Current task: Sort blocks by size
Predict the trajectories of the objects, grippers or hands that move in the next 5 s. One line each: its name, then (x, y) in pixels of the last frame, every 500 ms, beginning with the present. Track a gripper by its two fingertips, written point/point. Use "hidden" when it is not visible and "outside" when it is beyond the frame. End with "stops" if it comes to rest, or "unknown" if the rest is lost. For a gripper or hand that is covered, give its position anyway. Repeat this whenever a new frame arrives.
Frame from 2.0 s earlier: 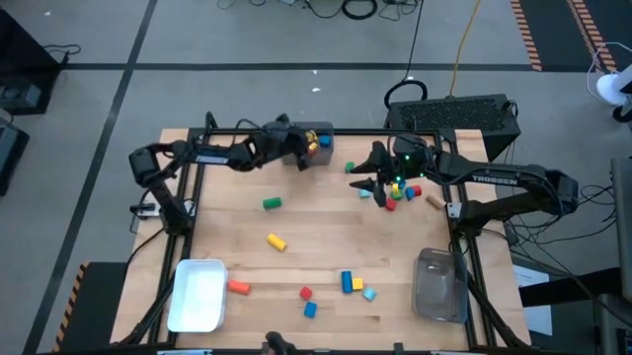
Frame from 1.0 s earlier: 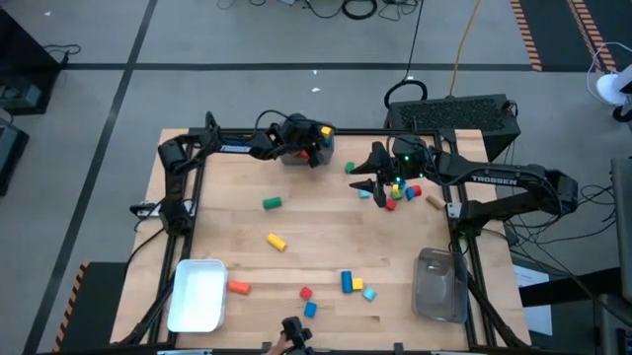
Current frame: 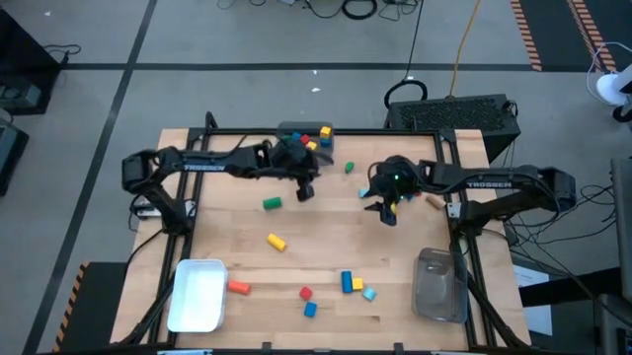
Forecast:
yellow cube: (357, 284) (357, 284) (357, 284) (357, 284) (357, 284) (356, 284) (352, 282) (345, 276) (339, 274) (335, 273) (332, 273)
robot's left gripper: (319, 170)/(321, 176) (314, 211)/(315, 217) (311, 235)/(313, 240) (320, 261)/(321, 267) (325, 263)/(326, 269) (325, 263)/(326, 270) (325, 265)/(324, 272) (337, 265)/(333, 280) (341, 271)/(334, 285) (343, 269)/(336, 281) (345, 267)/(339, 281)
robot's right gripper: (364, 209)/(364, 198) (363, 246)/(361, 235) (359, 273)/(357, 262) (358, 288)/(354, 275) (359, 295)/(356, 278) (354, 290)/(353, 279) (347, 289)/(346, 281) (339, 284)/(338, 276) (333, 278)/(331, 270) stops

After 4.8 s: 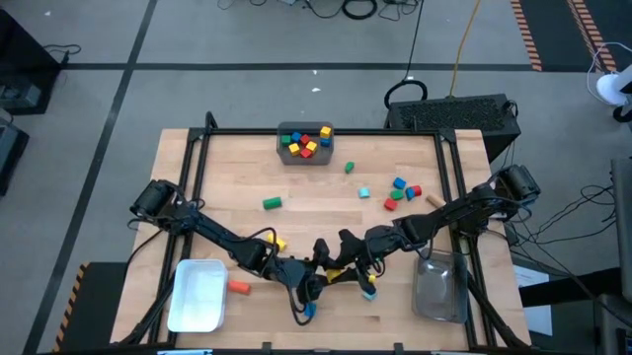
yellow cube: (333, 273) (331, 273) (332, 267) (329, 220) (323, 167) (316, 140) (317, 139) (318, 144) (320, 153) stops
blue cylinder: hidden hidden hidden hidden (271, 267) (279, 269) (287, 270) (298, 273) (311, 275) (324, 278) (339, 281)
robot's left gripper: (345, 268)/(339, 280) (344, 268)/(339, 280) (342, 261)/(340, 270) (338, 226)/(338, 236) (324, 160)/(327, 169) (316, 136)/(320, 144) (319, 138)/(322, 145) (321, 138)/(325, 145) (318, 135)/(324, 145) (313, 140)/(318, 151) (298, 159)/(301, 172)
robot's right gripper: (331, 281)/(329, 273) (330, 280)/(328, 272) (331, 279)/(327, 267) (351, 242)/(353, 227) (360, 238)/(364, 224) (357, 239)/(362, 225) (359, 237)/(363, 223) (373, 219)/(379, 206) (396, 205)/(405, 193) (399, 200)/(408, 188) (370, 210)/(376, 197)

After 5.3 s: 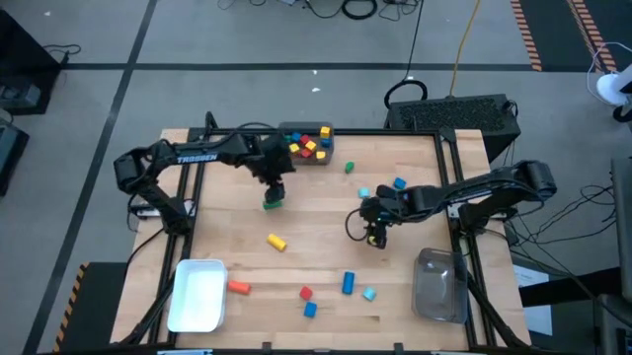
blue cylinder: (348, 283) (362, 286) stops
red cube: (305, 293) (305, 293) (305, 293) (305, 293) (305, 293) (305, 293) (305, 294) (301, 283) (297, 271) (294, 267) (293, 261)
robot's left gripper: (281, 181)/(284, 194) (271, 209)/(274, 222) (275, 229)/(278, 242) (281, 257)/(281, 273) (277, 263)/(279, 280) (277, 263)/(278, 280) (279, 264)/(279, 281) (292, 266)/(291, 284) (300, 265)/(296, 282) (300, 255)/(297, 272) (300, 255)/(298, 264)
robot's right gripper: (364, 228)/(368, 214) (336, 255)/(333, 240) (324, 273)/(317, 259) (313, 282)/(304, 269) (313, 298)/(302, 286) (309, 299)/(299, 287) (307, 296)/(302, 290) (306, 285)/(302, 279) (300, 275)/(297, 269) (294, 269)/(291, 263) (300, 269)/(297, 262)

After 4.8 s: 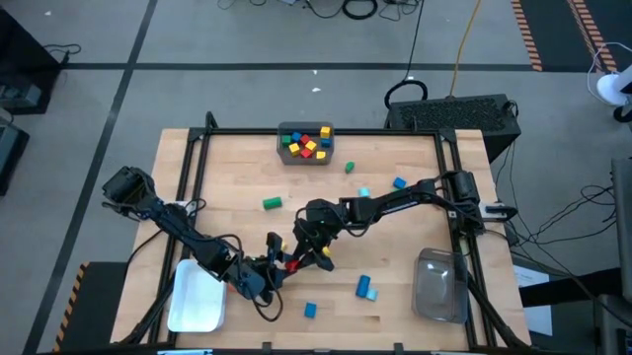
red cube: (291, 265) (297, 236) (306, 192) (304, 147) (305, 133) (306, 137) stops
robot's left gripper: (299, 258)/(298, 269) (301, 231)/(301, 240) (309, 184)/(310, 193) (305, 142)/(308, 150) (307, 131)/(309, 138) (308, 134)/(310, 142) (305, 133)/(310, 143) (308, 132)/(312, 143) (312, 137)/(317, 148) (311, 143)/(316, 154) (312, 145)/(317, 156)
robot's right gripper: (295, 270)/(292, 263) (316, 249)/(315, 238) (342, 236)/(342, 227) (358, 232)/(359, 224) (354, 226)/(355, 218) (352, 224)/(353, 216) (351, 224)/(352, 216) (366, 212)/(368, 204) (399, 198)/(404, 191) (415, 193)/(422, 187) (434, 195)/(439, 187)

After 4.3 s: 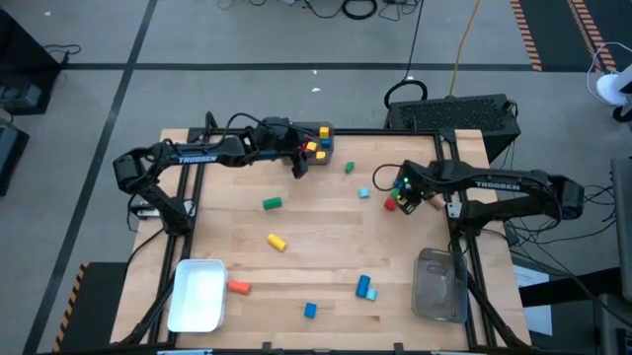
plain wooden cylinder: (436, 201) (436, 201) (436, 201) (436, 201) (436, 201) (434, 203) (432, 199) (426, 189) hidden hidden hidden
robot's right gripper: (409, 196)/(415, 191) (433, 192)/(439, 185) (431, 196)/(437, 187) (431, 200)/(437, 190) (427, 203)/(434, 193) (428, 209)/(436, 200) (427, 204)/(431, 199) (423, 191)/(428, 187) (409, 206)/(413, 201) (414, 241)/(418, 235) (423, 267)/(427, 260)

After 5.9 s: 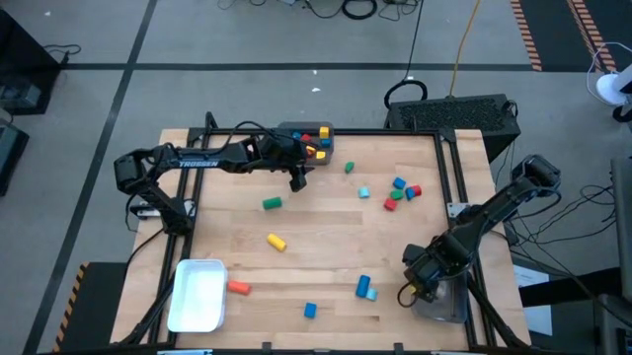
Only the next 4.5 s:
robot's right gripper: (425, 283)/(430, 273) (408, 276)/(411, 266) (372, 282)/(369, 270) (369, 277)/(361, 268) (369, 274)/(361, 267) (375, 274)/(366, 268) (373, 278)/(363, 274) (367, 288)/(357, 281) (357, 295)/(351, 285) (359, 299)/(354, 290)

